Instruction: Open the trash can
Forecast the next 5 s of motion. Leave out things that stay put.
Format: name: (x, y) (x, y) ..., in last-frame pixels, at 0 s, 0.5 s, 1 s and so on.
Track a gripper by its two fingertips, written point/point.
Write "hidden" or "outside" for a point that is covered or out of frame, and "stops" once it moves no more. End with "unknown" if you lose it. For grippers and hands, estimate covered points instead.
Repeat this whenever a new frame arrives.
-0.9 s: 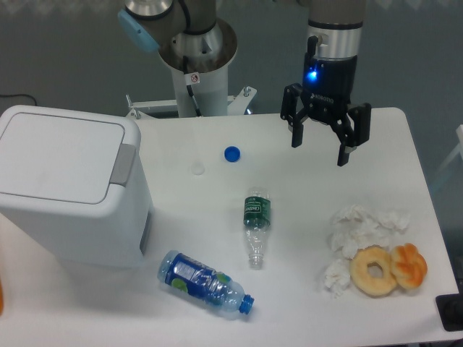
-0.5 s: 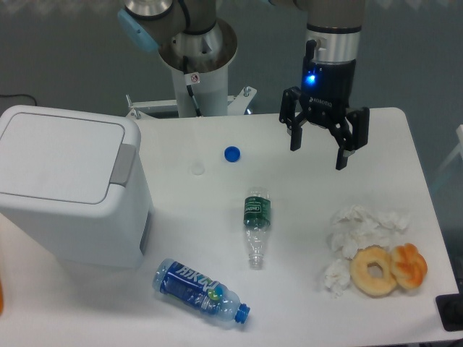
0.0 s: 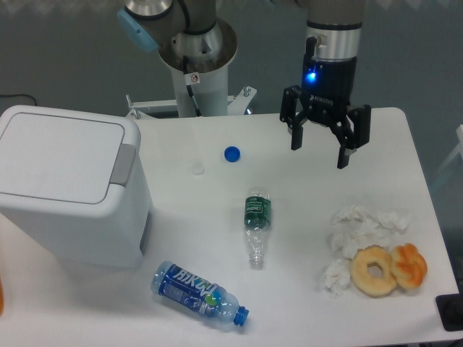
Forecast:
blue plastic bottle: (198, 293) (202, 286) (208, 274) (211, 268) (211, 269) (204, 282) (201, 288) (202, 285) (205, 281) (208, 276) (211, 270)
gripper: (341, 165)/(298, 149) (338, 162)/(293, 147) (304, 170)/(255, 156) (273, 153)/(218, 145) (225, 163)/(171, 153) (198, 173)/(143, 162) (192, 177)/(138, 164) (186, 180)/(133, 167) (181, 181)/(129, 168) stops

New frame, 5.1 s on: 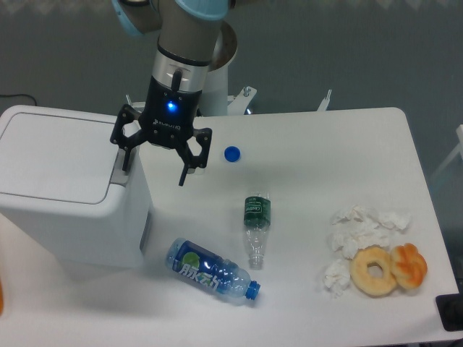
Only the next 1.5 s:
white trash can lid: (58, 158) (21, 126) (10, 123) (6, 128)
blue plastic bottle: (211, 270) (205, 280) (207, 277) (210, 272)
gripper: (180, 182)/(129, 169) (180, 183)/(129, 169) (180, 184)/(129, 170) (219, 182)/(165, 170)

